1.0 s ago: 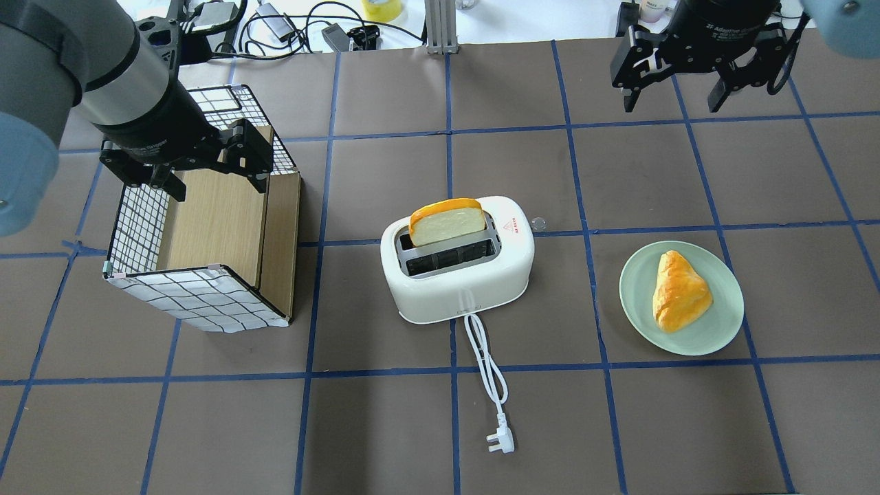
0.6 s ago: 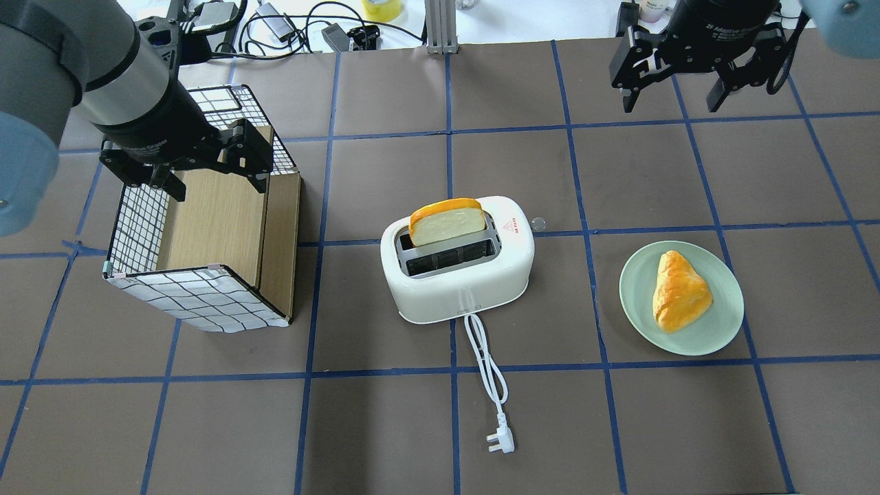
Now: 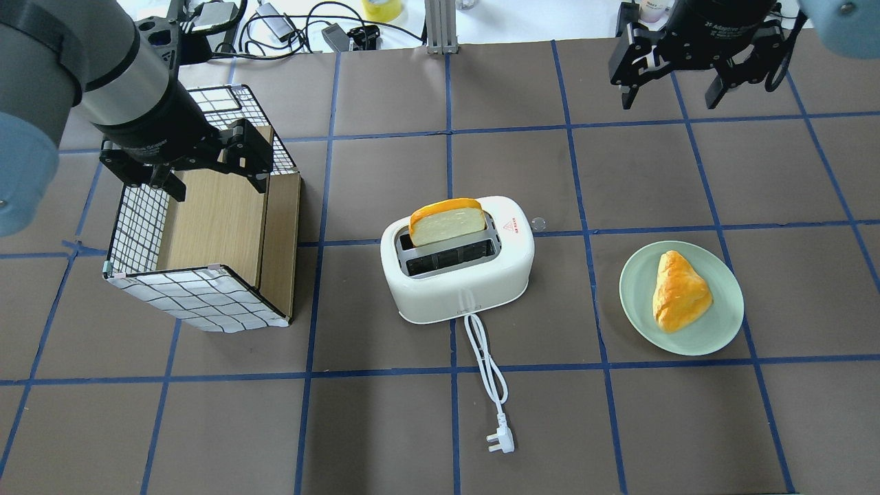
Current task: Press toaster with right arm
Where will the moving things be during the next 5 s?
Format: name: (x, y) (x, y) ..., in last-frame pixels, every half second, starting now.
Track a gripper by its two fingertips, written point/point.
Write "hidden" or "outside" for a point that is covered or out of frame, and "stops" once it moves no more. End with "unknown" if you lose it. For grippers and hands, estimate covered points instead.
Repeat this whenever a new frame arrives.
robot's right gripper: (628, 106)/(705, 105) (629, 105)/(703, 104) (629, 108)/(677, 109) (608, 136)/(608, 136) (559, 175)/(559, 175) (547, 196)/(547, 196) (545, 206)/(545, 206) (543, 211)/(543, 211) (543, 209)/(544, 209) (545, 202)/(545, 202) (541, 213)/(542, 213)

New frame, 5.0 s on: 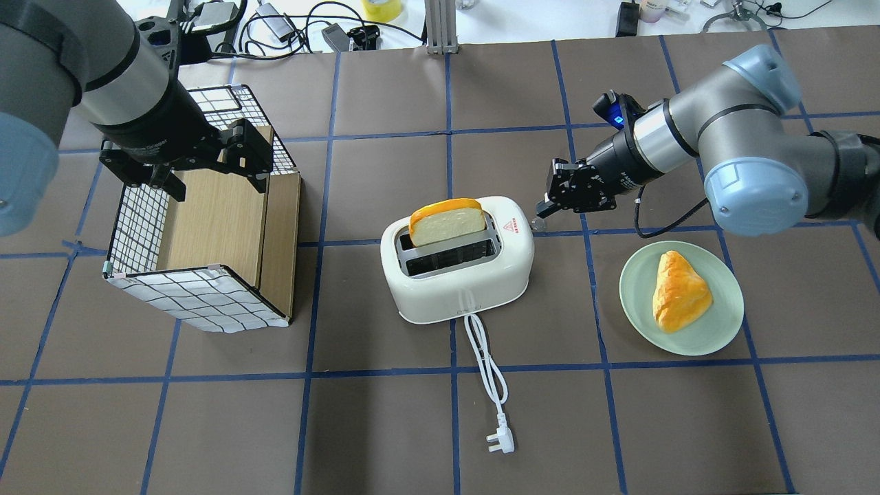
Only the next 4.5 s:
robot's right gripper: (541, 213)/(542, 213) (540, 220)/(540, 220) (539, 226)/(539, 226) (539, 229)/(539, 229) (540, 225)/(540, 225) (546, 209)/(546, 209) (560, 190)/(560, 190) (603, 149)/(603, 149) (645, 124)/(656, 124) (624, 106)/(688, 107)

